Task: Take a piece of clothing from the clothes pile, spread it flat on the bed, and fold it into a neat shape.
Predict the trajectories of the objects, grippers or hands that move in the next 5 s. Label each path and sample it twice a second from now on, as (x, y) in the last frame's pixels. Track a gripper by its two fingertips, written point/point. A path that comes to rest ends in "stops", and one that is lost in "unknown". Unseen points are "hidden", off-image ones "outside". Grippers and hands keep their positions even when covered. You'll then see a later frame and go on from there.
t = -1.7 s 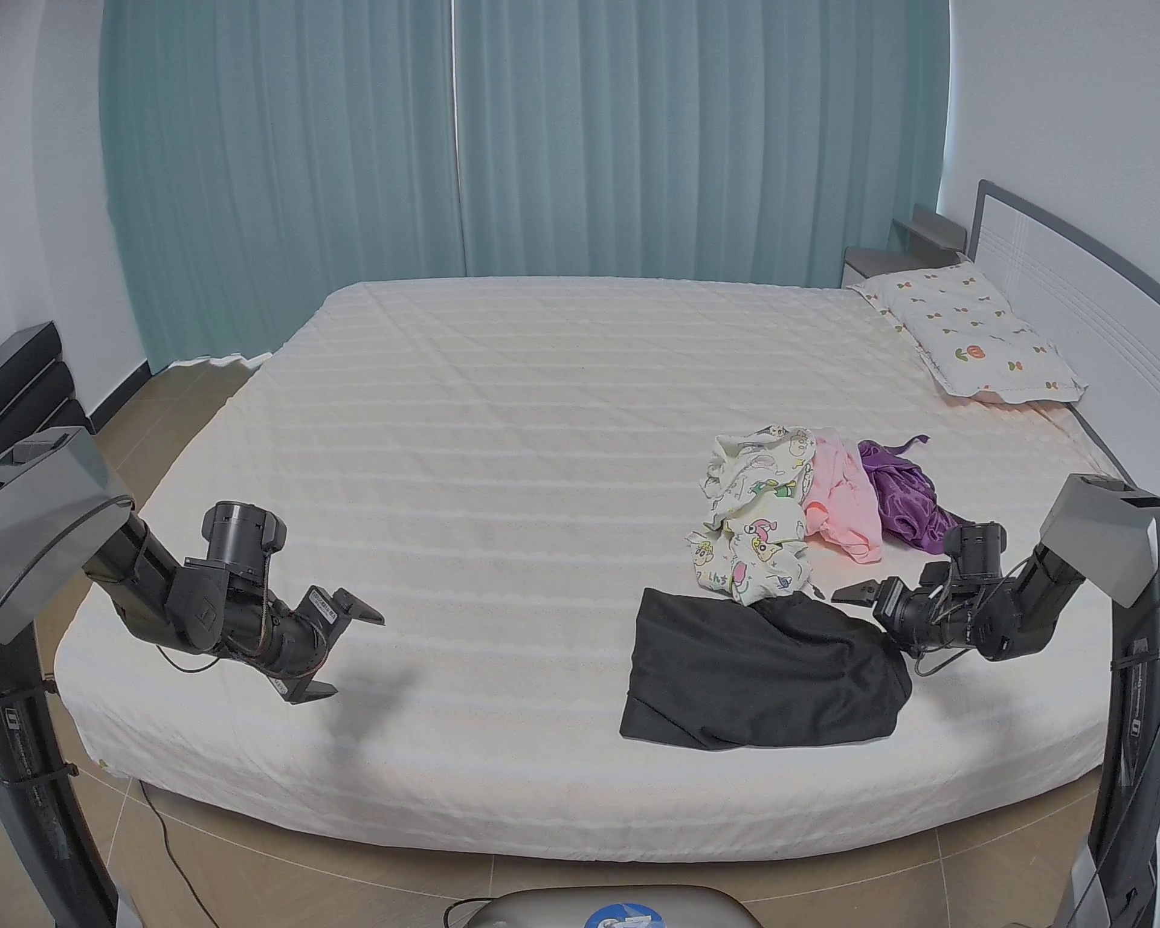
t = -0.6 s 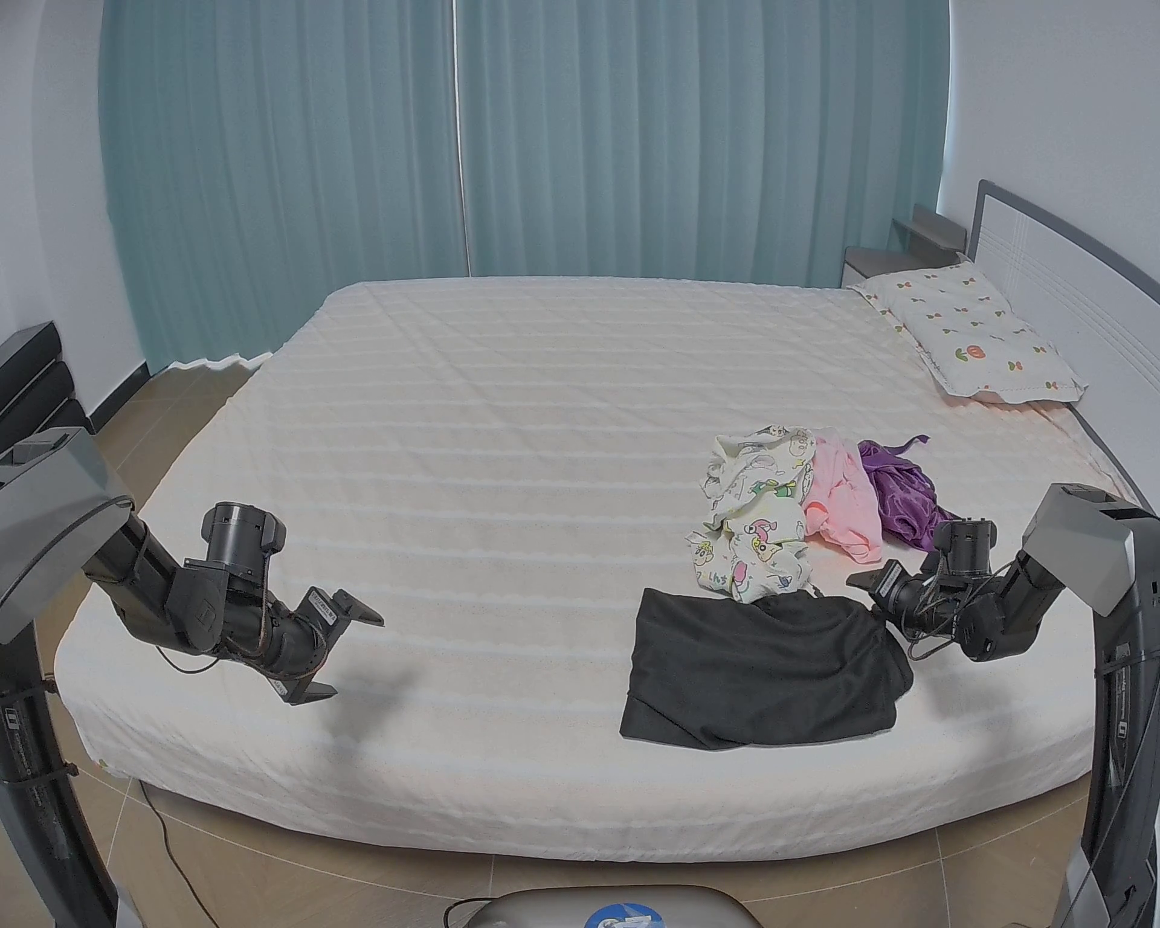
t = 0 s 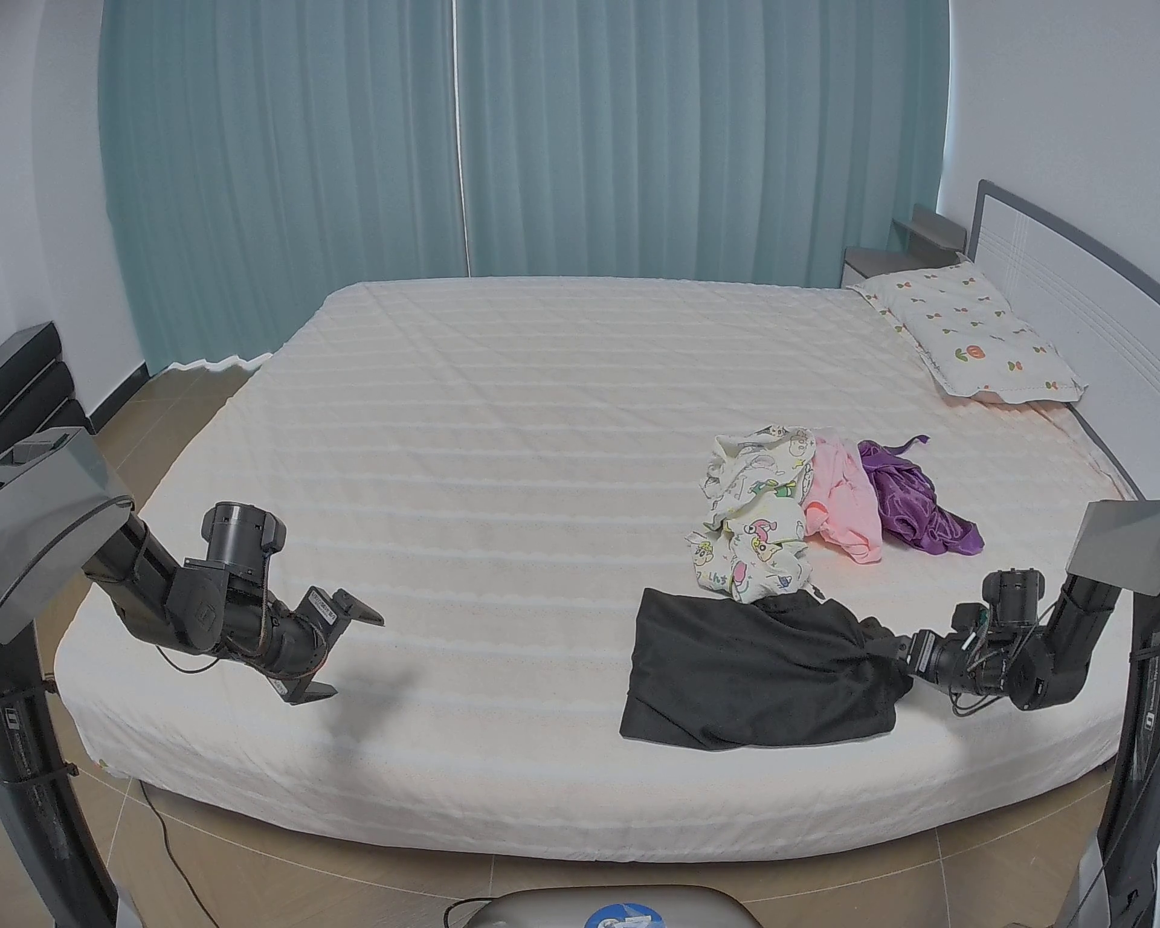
black shorts: (761, 669) (761, 670) (761, 671) (762, 671) (763, 672) (759, 675) (736, 677) (712, 683) stops
robot's left gripper: (337, 688)/(382, 621) (337, 687)/(381, 621) (337, 688)/(382, 621) (336, 688)/(381, 621) (342, 692)/(388, 625) (378, 700)/(427, 631) (439, 688)/(498, 623) (494, 712)/(573, 673) (530, 721)/(613, 701) (552, 720)/(634, 705) (579, 725)/(586, 724)
robot's right gripper: (868, 652)/(912, 673) (887, 621)/(927, 648) (860, 695)/(905, 707) (872, 716)/(876, 717) (889, 733)/(892, 734) (870, 718)/(919, 729) (865, 678)/(908, 703) (855, 688)/(898, 708) (848, 700)/(891, 719) stops

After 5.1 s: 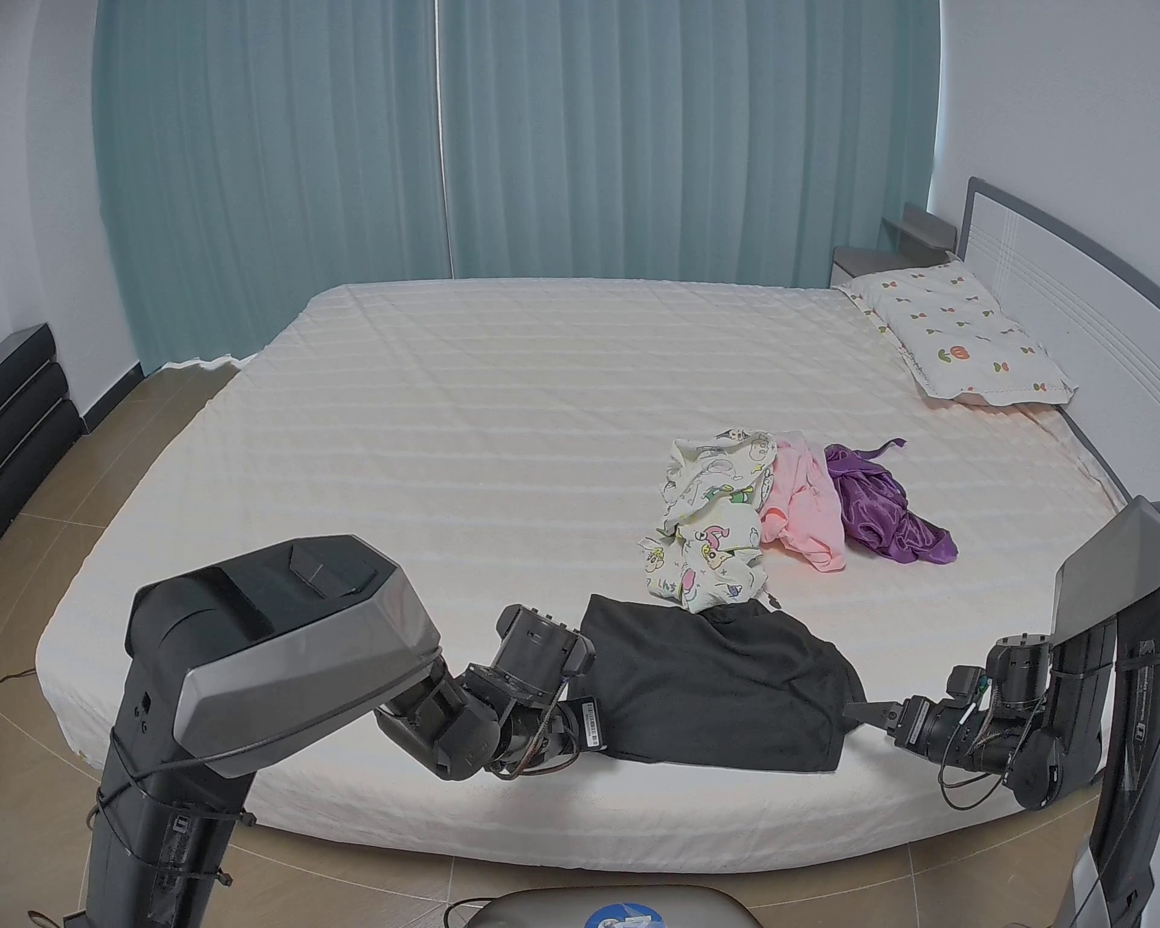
robot's left gripper: (573, 731)/(578, 730) (556, 751)/(561, 750) (539, 758)/(566, 751) (469, 738)/(548, 701) (333, 628)/(398, 563) (157, 575)/(205, 497) (60, 644)/(103, 588) outside/(31, 686) outside/(26, 742) (4, 748)/(78, 770) (56, 773)/(140, 820)
robot's right gripper: (849, 704)/(891, 726) (850, 705)/(892, 726) (850, 704)/(892, 726) (865, 683)/(906, 707) (941, 586)/(973, 612) (1015, 636)/(1039, 650) (1038, 812)/(1066, 774) (1047, 851)/(1102, 773) (1065, 818)/(1133, 749) (1065, 815)/(1135, 744) (1065, 802)/(1128, 749)

